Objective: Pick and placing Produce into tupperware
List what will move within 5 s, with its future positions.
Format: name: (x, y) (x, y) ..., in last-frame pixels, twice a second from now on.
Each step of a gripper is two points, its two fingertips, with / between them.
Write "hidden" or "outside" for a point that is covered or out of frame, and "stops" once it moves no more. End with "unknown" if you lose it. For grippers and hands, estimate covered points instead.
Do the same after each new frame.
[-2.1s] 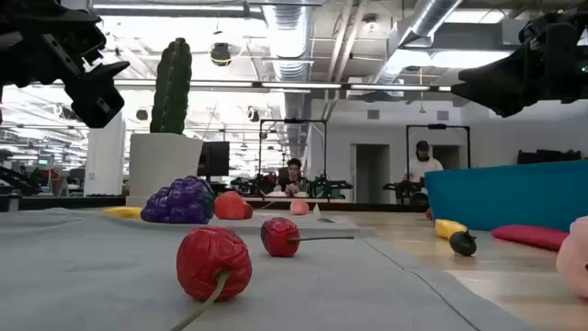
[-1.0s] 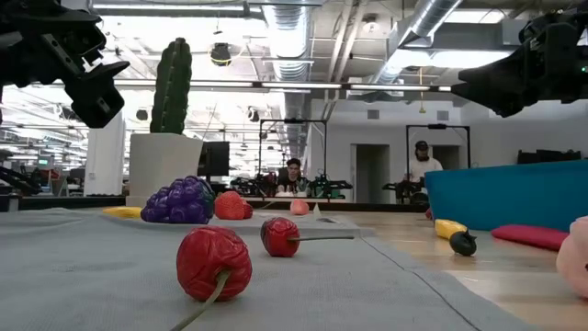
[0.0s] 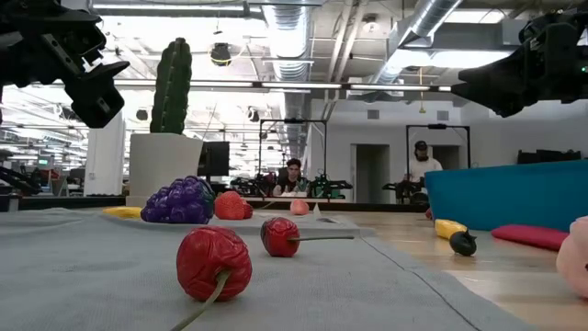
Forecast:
robot's left gripper: (125, 65)/(98, 25) (125, 65)/(98, 25) (125, 65)/(98, 25) (125, 65)/(98, 25) (125, 65)/(98, 25) (143, 79)/(126, 45) (159, 93)/(158, 78) (160, 96)/(158, 77) (161, 93)/(158, 77) (168, 102)/(166, 86) (185, 121)/(186, 104)
robot's right gripper: (459, 76)/(452, 90) (459, 76)/(452, 90) (459, 76)/(452, 90) (459, 76)/(452, 90) (459, 76)/(452, 90) (459, 68)/(452, 95) (456, 70)/(451, 100) (453, 77)/(452, 102) (451, 78)/(448, 100) (436, 80)/(437, 98) (429, 66)/(420, 92)

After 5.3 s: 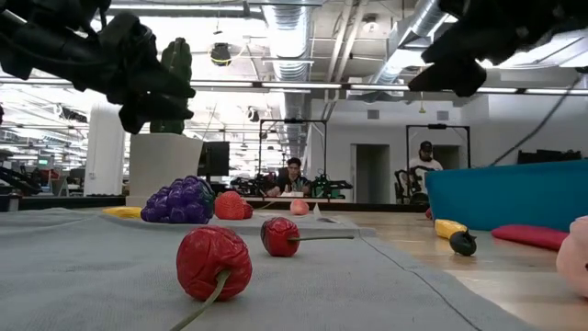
yellow toy banana: (451, 230) (451, 230) (448, 229) (434, 227) (420, 228) (413, 228) (416, 229) (377, 183) (412, 136) (455, 49) (500, 9)
robot's left gripper: (194, 114)/(195, 95) (196, 111)/(200, 90) (196, 112)/(201, 92) (196, 112)/(201, 92) (194, 117)/(199, 97) (192, 120)/(198, 101) (192, 120)/(198, 101) (192, 122)/(197, 102) (193, 119)/(198, 101) (206, 79)/(205, 55) (206, 77)/(204, 56)
robot's right gripper: (419, 60)/(407, 88) (398, 116)/(423, 156) (422, 180)/(473, 203) (428, 222)/(475, 231) (387, 210)/(431, 224) (388, 211)/(431, 224) (399, 234)/(431, 241) (364, 184)/(370, 187) (411, 144)/(416, 144) (447, 37)/(450, 40) (499, 4)/(498, 10)

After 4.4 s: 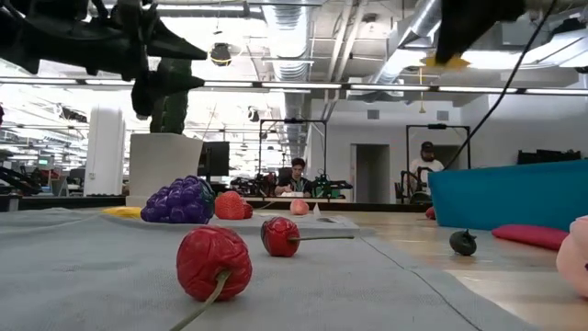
yellow toy banana: (445, 61) (496, 2) (517, 35) (526, 63) (519, 52) (499, 49) (468, 93) (463, 109) (460, 126) hidden hidden
robot's left gripper: (205, 81)/(207, 57) (206, 78)/(204, 55) (206, 76)/(203, 57) (206, 69)/(201, 49) (206, 65)/(198, 46) (207, 61)/(199, 41) (206, 67)/(199, 44) (207, 63)/(199, 42) (205, 74)/(197, 55) (203, 83)/(196, 62) (202, 84)/(196, 63)
robot's right gripper: (441, 61)/(445, 64) outside (532, 51)/(529, 57) (525, 68)/(521, 73) (521, 47)/(516, 53) (488, 54)/(486, 60) (464, 89)/(464, 95) (460, 92)/(458, 98) (459, 126)/(459, 131) (465, 147)/(469, 164) (449, 68)/(442, 102)

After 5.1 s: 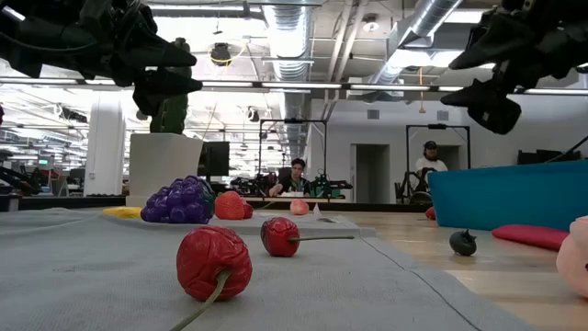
pink toy peach: (582, 257) (582, 257) (582, 257) (582, 257) (582, 257) (583, 257) (584, 257) (584, 257) (533, 196) (469, 120) hidden
robot's right gripper: (450, 64)/(442, 99) outside/(422, 39) (460, 47)/(437, 91) (585, 103)/(523, 141) outside/(586, 223) outside outside/(574, 217) outside outside (551, 219)/(500, 223) outside/(376, 24)

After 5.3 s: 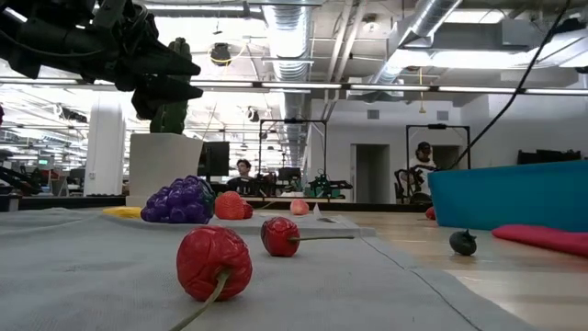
pink toy peach: hidden (420, 24) (433, 67) (428, 79) (431, 76) (489, 110) (523, 145) hidden hidden hidden hidden
robot's left gripper: (203, 92)/(200, 72) (204, 90)/(201, 71) (203, 93)/(207, 75) (203, 94)/(207, 75) (202, 96)/(207, 79) (201, 100)/(205, 84) (201, 100)/(206, 83) (201, 98)/(206, 81) (201, 98)/(206, 81) (202, 97)/(206, 80) (206, 74)/(201, 50)
robot's right gripper: outside (414, 20)/(410, 37) (428, 62)/(429, 83) (416, 80)/(422, 100) (419, 67)/(420, 84) (493, 114)/(492, 128) (516, 145)/(520, 157) (516, 171)/(522, 180) (502, 169)/(520, 186) (444, 113)/(454, 146) outside/(397, 42)

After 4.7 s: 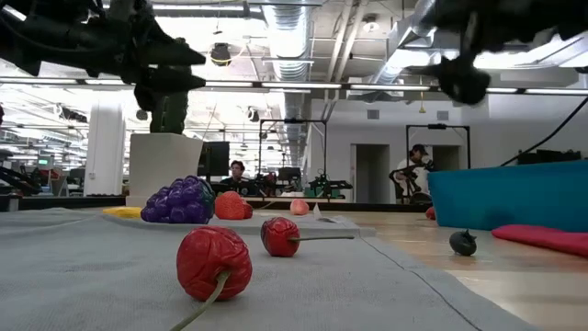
purple toy grapes: (179, 201) (179, 201) (179, 201) (179, 201) (179, 201) (182, 201) (184, 201) (189, 185) (196, 128) (194, 40) (164, 1)
robot's left gripper: (206, 81)/(206, 61) (201, 84)/(196, 60) (184, 28)/outside (189, 137)/(178, 120) (201, 174)/(191, 171) (194, 199)/(181, 201) (195, 201)/(182, 201) (204, 188)/(194, 189) (212, 126)/(202, 118) (214, 22)/outside outside
robot's right gripper: (411, 21)/(405, 70) outside/(386, 40) (383, 6)/(365, 53) outside/(381, 5) outside outside outside outside outside outside outside

